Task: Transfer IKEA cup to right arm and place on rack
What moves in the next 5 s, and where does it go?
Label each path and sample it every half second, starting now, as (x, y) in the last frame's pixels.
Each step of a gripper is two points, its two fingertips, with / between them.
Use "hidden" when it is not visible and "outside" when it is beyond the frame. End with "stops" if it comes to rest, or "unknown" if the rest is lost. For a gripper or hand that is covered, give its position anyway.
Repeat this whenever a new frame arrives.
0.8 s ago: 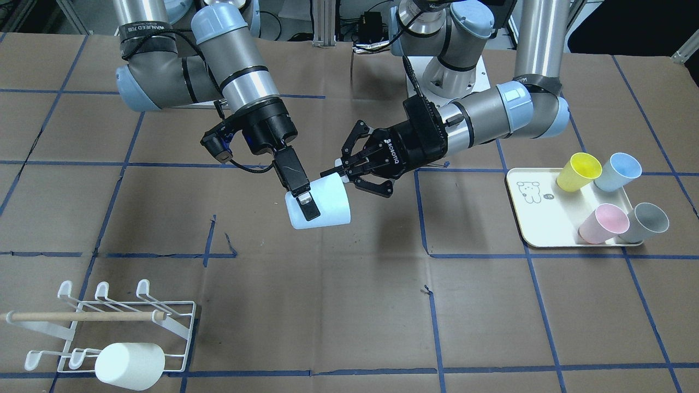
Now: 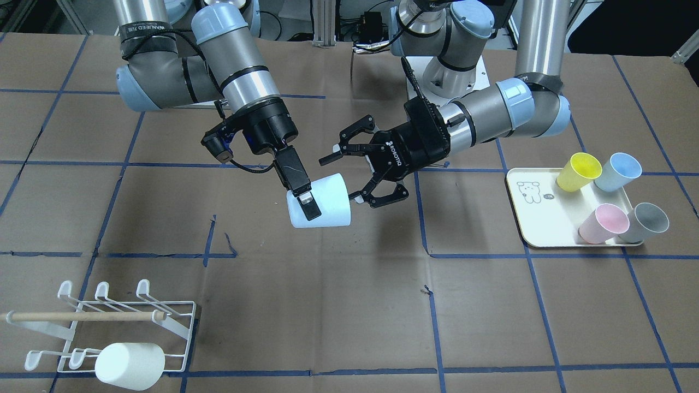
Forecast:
pale blue cup: (319, 203) (314, 206) (292, 215) (225, 238) (136, 263) (92, 292) (47, 321) (3, 349) (7, 357) (15, 364) (24, 364)
robot's left gripper: (333, 199)/(320, 169) (360, 207)/(335, 157) (414, 223)/(384, 173) (462, 275)/(421, 233) (493, 298)/(444, 281) (494, 229)/(444, 228) (507, 166)/(457, 168) (504, 153)/(453, 154) (501, 155)/(451, 156) (501, 156)/(450, 156) (506, 159)/(454, 160)
robot's right gripper: (315, 216)/(312, 216) (314, 217)/(311, 216) (290, 230)/(288, 229) (228, 249)/(219, 254) (151, 268)/(118, 279) (87, 289)/(42, 296) (29, 333)/outside outside outside (10, 383)/outside (30, 378)/outside

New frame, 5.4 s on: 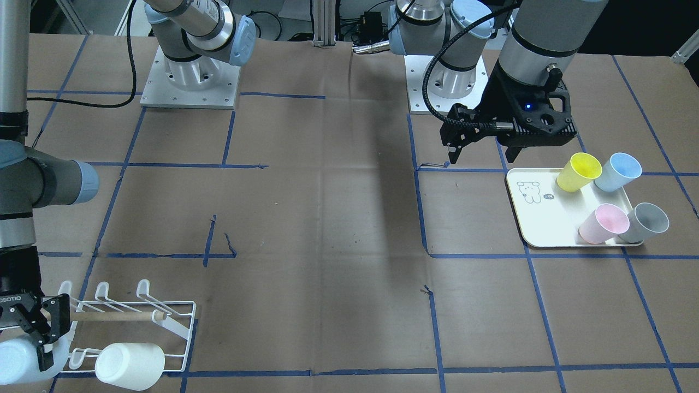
pale blue cup: (32, 357) (37, 359) (43, 361) (49, 363) stops
robot's right gripper: (43, 370)/outside (44, 364)/outside (23, 347)/outside (58, 285)/outside (135, 199)/(79, 205) (183, 117)/(127, 117) (223, 107)/(172, 107) (213, 106)/(162, 105) (202, 107)/(150, 104) stops

